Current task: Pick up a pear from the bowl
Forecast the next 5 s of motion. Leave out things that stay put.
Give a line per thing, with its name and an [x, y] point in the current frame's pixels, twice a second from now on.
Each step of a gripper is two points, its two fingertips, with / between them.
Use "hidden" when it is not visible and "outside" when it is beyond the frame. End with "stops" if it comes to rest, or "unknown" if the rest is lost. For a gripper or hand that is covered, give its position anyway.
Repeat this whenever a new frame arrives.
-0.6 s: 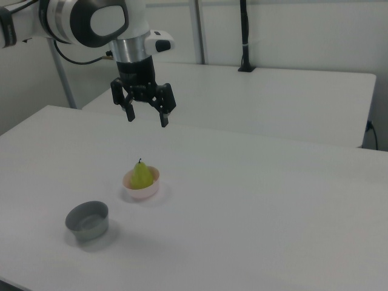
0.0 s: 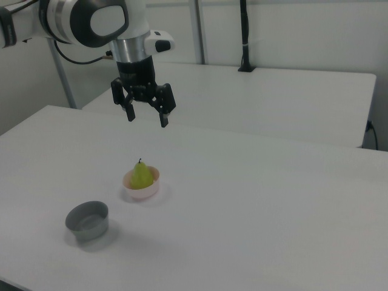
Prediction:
green pear: [141, 177] [141, 177] [141, 177] [141, 177] [141, 177] [141, 177] [141, 175] [137, 164] [134, 153] [136, 146] [149, 155]
gripper: [165, 126]/[134, 121] [166, 125]/[133, 124] [165, 128]/[133, 130] [153, 144]/[125, 144] [154, 160]/[127, 159] [153, 169]/[127, 168] [147, 176]/[133, 176] [147, 175]/[132, 175] [141, 153]/[125, 152] [137, 133]/[121, 132] [156, 147]/[137, 146]

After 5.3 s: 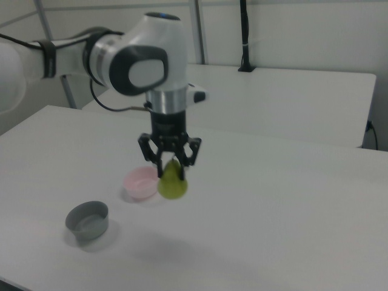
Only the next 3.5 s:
green pear: [172, 181] [188, 200] [204, 219] [219, 236] stops
gripper: [183, 178]/[163, 176] [212, 208]/[193, 206] [226, 230]/[207, 228] [228, 233]/[209, 231] [235, 226]/[201, 221] [209, 172]/[176, 166] [161, 137]/[134, 129] [147, 119]/[120, 113]

